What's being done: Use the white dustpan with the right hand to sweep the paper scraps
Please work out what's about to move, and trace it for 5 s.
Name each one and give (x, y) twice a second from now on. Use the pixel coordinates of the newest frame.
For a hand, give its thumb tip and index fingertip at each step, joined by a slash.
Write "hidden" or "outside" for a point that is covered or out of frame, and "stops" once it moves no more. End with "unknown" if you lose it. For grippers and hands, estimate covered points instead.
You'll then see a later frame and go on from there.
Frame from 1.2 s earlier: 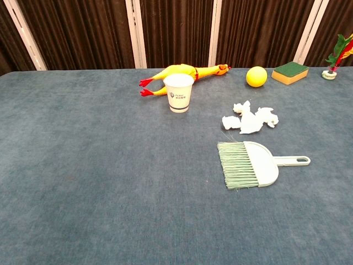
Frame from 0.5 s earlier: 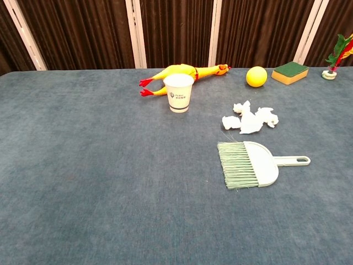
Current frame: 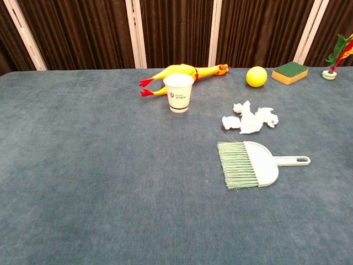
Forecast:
white hand brush with green bristles: (256, 165) (256, 165) (256, 165) (256, 165) (255, 163) (254, 162) (242, 134) (235, 111) (252, 108) (284, 90) (281, 72)
small crumpled white paper scrap: (231, 123) (231, 123) (231, 123) (231, 123) (231, 123) (231, 123) hidden hidden hidden (250, 114) (257, 112)
small crumpled white paper scrap: (242, 108) (242, 108) (242, 108) (242, 108) (242, 108) (242, 108) hidden hidden hidden (253, 103) (265, 98)
large crumpled white paper scrap: (251, 123) (251, 123) (251, 123) (251, 123) (251, 123) (251, 123) (251, 123) (251, 123) (253, 122) (266, 119) (283, 122)
medium crumpled white paper scrap: (268, 116) (268, 116) (268, 116) (268, 116) (268, 116) (268, 116) (268, 116) (268, 116) (268, 117) (277, 116) (295, 110)
right robot hand: outside (325, 140)/(316, 115) (300, 164)/(291, 147) (294, 170)/(287, 154) (291, 167)/(286, 153) (289, 161)/(287, 150) (277, 126)/(275, 116) (268, 100)/(266, 90) (281, 97)/(280, 88) (317, 76)/(316, 67) (315, 57)/(314, 46)

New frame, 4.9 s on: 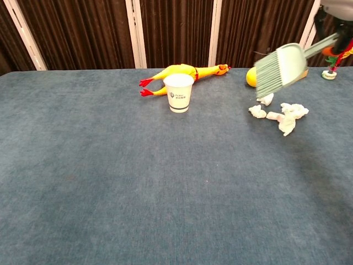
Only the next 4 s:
white hand brush with green bristles: (288, 66) (275, 90) (308, 93) (338, 76) (331, 61) (302, 110) (274, 162) (289, 129) (284, 138)
small crumpled white paper scrap: (257, 112) (259, 111) (272, 106) (293, 101) (302, 102) hidden (303, 102) stops
large crumpled white paper scrap: (283, 122) (284, 122) (294, 116) (305, 108) (302, 112) hidden (298, 115) hidden (298, 115)
medium crumpled white paper scrap: (295, 110) (296, 111) (306, 113) (320, 116) (320, 113) (312, 119) stops
right robot hand: (323, 51)/(322, 40) (307, 77)/(306, 68) (318, 89)/(317, 81) outside outside (349, 95)/(345, 83) (312, 153)/(310, 142) (352, 144)/(328, 116) outside

